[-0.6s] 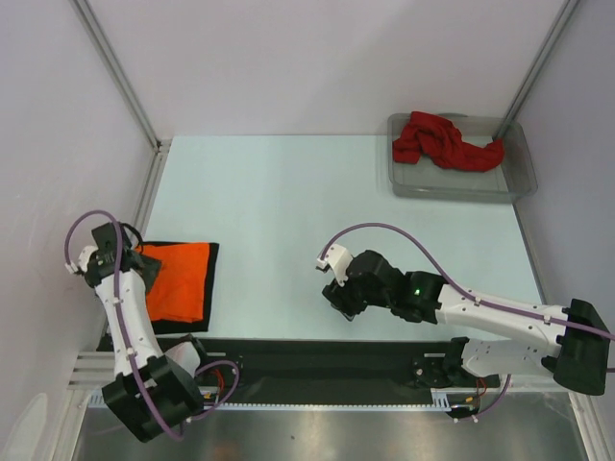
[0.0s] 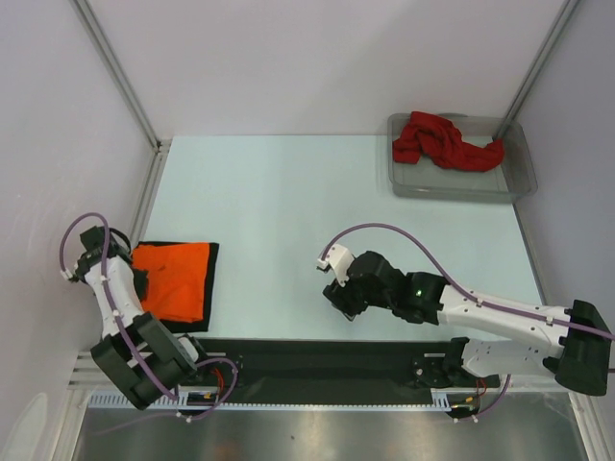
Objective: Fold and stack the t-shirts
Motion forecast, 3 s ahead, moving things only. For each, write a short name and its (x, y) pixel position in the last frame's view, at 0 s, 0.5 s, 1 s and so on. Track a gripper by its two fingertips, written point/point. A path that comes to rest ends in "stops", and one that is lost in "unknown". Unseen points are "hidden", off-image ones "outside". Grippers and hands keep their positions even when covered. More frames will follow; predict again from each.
robot's left gripper: (142, 299)/(142, 299) (135, 328)/(135, 328) (145, 281)/(145, 281) (171, 308)/(171, 308) (181, 285)/(181, 285) (250, 272)/(250, 272) (288, 298)/(298, 292)
robot's right gripper: (333, 303)/(345, 285) (334, 301)/(347, 283) (337, 302)/(349, 284) (339, 302)/(351, 284) (342, 305)/(355, 287) (349, 298)/(366, 290) (369, 287)/(381, 297)

